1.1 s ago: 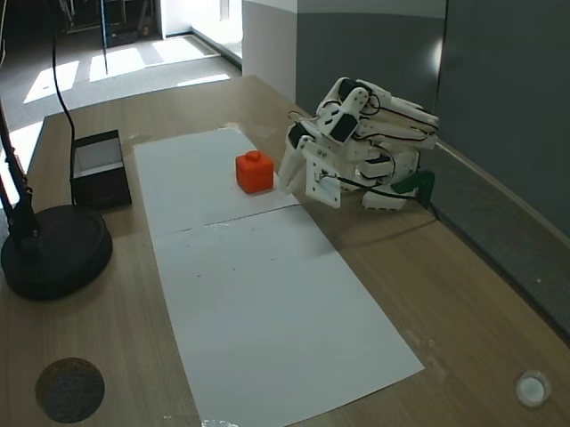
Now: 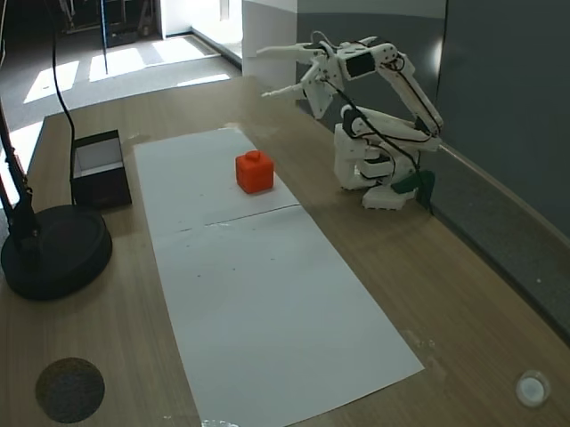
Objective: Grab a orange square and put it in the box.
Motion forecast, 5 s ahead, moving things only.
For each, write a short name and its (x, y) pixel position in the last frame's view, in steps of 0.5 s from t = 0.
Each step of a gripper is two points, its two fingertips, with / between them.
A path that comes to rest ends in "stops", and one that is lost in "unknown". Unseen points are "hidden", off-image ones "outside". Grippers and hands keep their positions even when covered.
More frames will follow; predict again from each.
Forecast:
orange cube: (255, 173) (255, 173) (255, 173) (255, 173) (253, 173) (208, 133) (139, 101) (111, 124) (98, 154) (96, 182) (96, 182)
white robot gripper: (257, 52)/(262, 95) (233, 99)/(260, 117) (223, 137)/(263, 140) (231, 157)/(269, 159) (232, 168)/(268, 169) (191, 127)/(223, 134) (126, 89)/(152, 107) (101, 112)/(124, 131) (89, 123)/(114, 145) (94, 84)/(119, 114) outside

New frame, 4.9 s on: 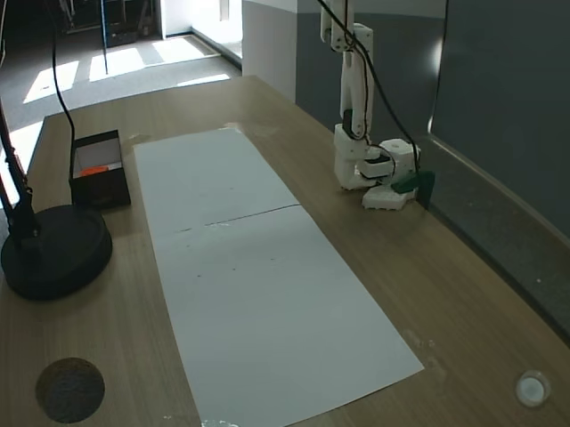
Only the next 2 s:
white robot gripper: outside (304, 28)/(305, 35) (288, 72)/(289, 79) (261, 144)/(264, 149) (277, 191)/(281, 197)

